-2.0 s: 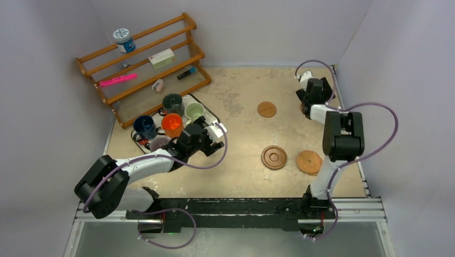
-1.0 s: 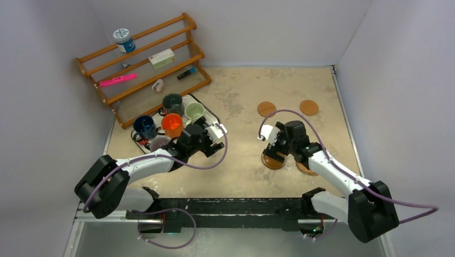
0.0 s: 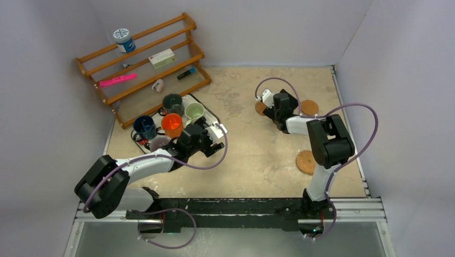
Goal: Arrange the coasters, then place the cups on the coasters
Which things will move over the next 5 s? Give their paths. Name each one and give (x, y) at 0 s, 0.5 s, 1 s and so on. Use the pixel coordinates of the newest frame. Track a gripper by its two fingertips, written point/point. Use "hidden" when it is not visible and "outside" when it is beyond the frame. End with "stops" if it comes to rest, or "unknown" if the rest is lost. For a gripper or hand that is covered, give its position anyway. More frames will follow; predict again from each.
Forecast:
small light wooden coaster: (264, 107) (253, 101) stops
dark grooved wooden coaster: hidden (278, 107) (283, 106) (287, 105) stops
woven rattan coaster: (309, 162) (309, 162) (309, 162) (309, 162) (309, 162) (307, 159) (299, 151) (281, 149) (269, 152) stops
woven rattan coaster: hidden hidden hidden hidden (312, 165) (310, 166) (302, 160) (286, 157) (278, 160) stops
robot's left gripper: (204, 126)/(216, 143) (204, 126)/(216, 143) (204, 126)/(216, 143) (204, 126)/(216, 143) (204, 126)/(216, 143) (204, 126)/(216, 143) (204, 126)/(216, 143) (204, 127)/(216, 144) (207, 126)/(218, 144) (241, 126)/(249, 145) (250, 128)/(259, 146)
robot's right gripper: (280, 114)/(292, 100) (268, 109)/(281, 96) (287, 103)/(303, 94) (291, 102)/(309, 90) (308, 149)/(320, 132) (302, 158)/(312, 140) (294, 149)/(303, 132) (272, 141)/(279, 123) (266, 151)/(271, 132) (284, 160)/(292, 142) (283, 157)/(292, 140)

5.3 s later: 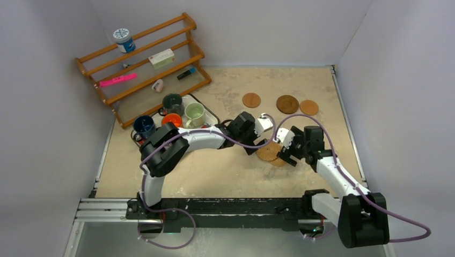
woven rattan coaster: (269, 150) (269, 150) (268, 148) (267, 146) (266, 144) stops
woven rattan coaster: (278, 157) (280, 157) (285, 156) (289, 155) (293, 155) stops
robot's left gripper: (248, 131)/(258, 148) (249, 130)/(260, 145) (249, 133)/(261, 147) (247, 127)/(260, 141) (243, 122)/(256, 136) (243, 123)/(255, 138) (243, 124)/(256, 139) (241, 117)/(255, 132) (225, 113)/(239, 128) (202, 112)/(218, 127) (201, 116)/(217, 131)
robot's right gripper: (286, 156)/(295, 139) (288, 156)/(298, 138) (288, 156)/(298, 138) (290, 156)/(300, 138) (301, 154)/(313, 138) (299, 143)/(312, 127) (294, 141)/(307, 125) (287, 141)/(299, 125) (269, 132)/(281, 118) (265, 136)/(276, 121) (266, 130)/(277, 115)

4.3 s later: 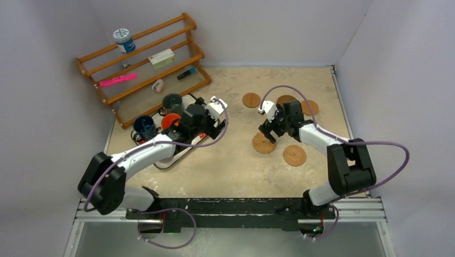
woven rattan coaster: (294, 155) (294, 155) (294, 155) (295, 153) (297, 146) stops
robot's left gripper: (205, 110)/(221, 125) (202, 116)/(217, 132) (201, 116)/(217, 132) (202, 118)/(217, 133) stops
robot's right gripper: (265, 136)/(276, 121) (265, 134)/(277, 119) (272, 133)/(283, 116) (294, 150)/(304, 134) (296, 142)/(307, 126) (299, 131)/(312, 115) (292, 78)/(310, 68) (268, 95)/(284, 87) (268, 100)/(284, 92) (284, 101)/(302, 93) (285, 95)/(302, 87)

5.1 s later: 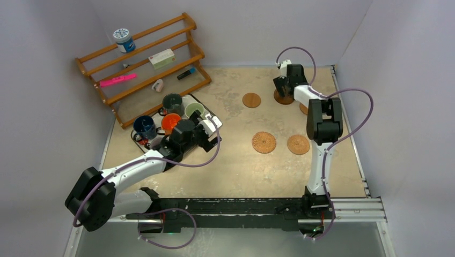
robot's left gripper: (203, 119)/(216, 136) (199, 122)/(211, 140) (196, 123)/(208, 141) (195, 125)/(207, 143) (195, 126)/(207, 143) stops
robot's right gripper: (284, 92)/(301, 84) (285, 85)/(301, 77) (278, 78)/(295, 69) (249, 93)/(263, 82) (252, 100)/(266, 89) (255, 107)/(268, 96) (254, 100)/(268, 88) (263, 120)/(276, 106) (256, 96)/(271, 85) (251, 103)/(265, 92) (247, 110)/(260, 97)

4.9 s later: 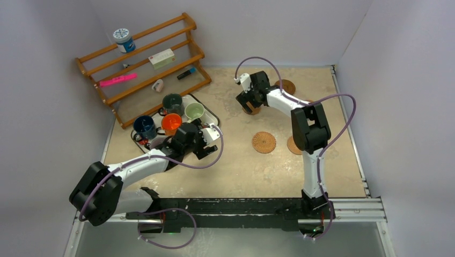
small light wooden coaster: (309, 107) (309, 107) (309, 107) (309, 107) (309, 107) (310, 109) (313, 112) (316, 114) (317, 115) (318, 116) hidden
robot's right gripper: (247, 109)/(260, 97) (246, 112)/(258, 99) (254, 95)/(269, 83) (312, 101)/(331, 96) (311, 106)/(329, 101) (316, 109)/(334, 103) (323, 113)/(342, 107) (324, 116)/(342, 109) (324, 118)/(342, 110) (322, 117)/(340, 110) (310, 112)/(328, 104)

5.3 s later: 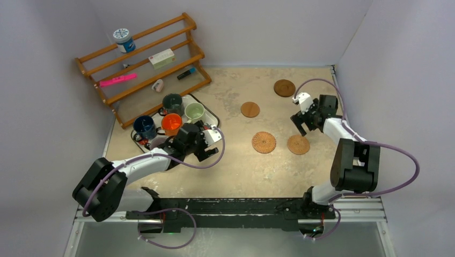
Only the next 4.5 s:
robot's right gripper: (299, 128)/(314, 116) (299, 137)/(312, 123) (304, 143)/(315, 128) (302, 131)/(316, 117) (269, 121)/(280, 104) (263, 137)/(271, 120) (264, 140)/(271, 122) stops

